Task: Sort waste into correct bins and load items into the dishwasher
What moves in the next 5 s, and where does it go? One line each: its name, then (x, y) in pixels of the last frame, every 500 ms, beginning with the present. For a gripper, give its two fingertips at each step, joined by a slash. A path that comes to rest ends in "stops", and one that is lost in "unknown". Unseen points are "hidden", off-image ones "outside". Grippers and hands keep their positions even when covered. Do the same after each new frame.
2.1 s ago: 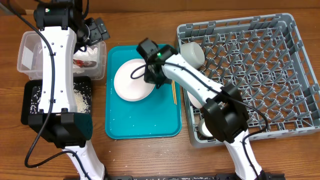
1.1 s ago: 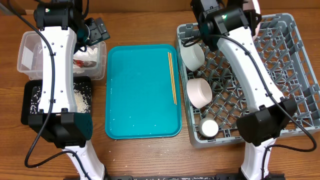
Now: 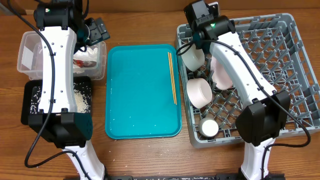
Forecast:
wooden chopstick: (171, 78) (171, 78) (171, 78) (171, 78) (171, 78) (171, 78) (171, 78) (167, 79) (163, 62) (181, 43) (203, 54)
robot's left gripper: (79, 49)/(104, 37) (79, 49)/(104, 37) (79, 46)/(104, 34) (85, 49)/(111, 39) (95, 44)/(122, 37) (62, 47)/(83, 29) stops
robot's right gripper: (208, 39)/(232, 33) (188, 28)/(217, 24) (176, 42)/(203, 40) (174, 43)/(200, 41) (151, 58)/(170, 54) (156, 73)/(171, 68) (159, 77)/(173, 72) (161, 83)/(170, 80) (163, 75)/(163, 75) (186, 39)/(186, 39) (225, 72)/(225, 72)

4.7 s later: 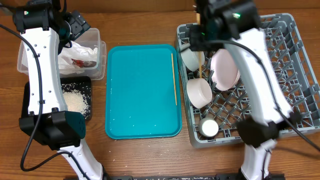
wooden chopstick: (199, 43) (205, 61) (212, 79) (217, 93) stops
wooden chopstick: (174, 80) (174, 80) (174, 80) (174, 80) (174, 80) (168, 79) (171, 59) (188, 41) (203, 68) (218, 94) (218, 94)
robot's right gripper: (202, 46)/(202, 46) (224, 83)/(225, 83) (204, 71)/(216, 71) (165, 85)/(176, 81) (166, 89)/(177, 84) (170, 92)/(171, 92) (164, 74)/(164, 74) (210, 72)/(210, 72) (220, 101)/(228, 99) (188, 77)/(216, 70) (197, 45)/(228, 43)

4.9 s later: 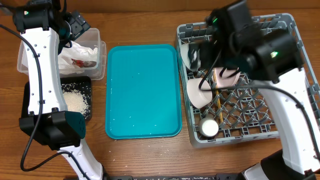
robot's left gripper: (62, 47)/(83, 29) (62, 47)/(83, 29) (62, 47)/(83, 29) (62, 47)/(83, 29) (62, 47)/(83, 29) (62, 46)/(82, 28) (71, 19)/(99, 8) (99, 20)/(127, 29) (90, 88)/(119, 93) (86, 105)/(114, 106) (86, 105)/(114, 106)
robot's right gripper: (192, 57)/(223, 53) (220, 24)/(251, 21) (227, 94)/(252, 92) (229, 102)/(254, 101) (232, 102)/(257, 100) stops

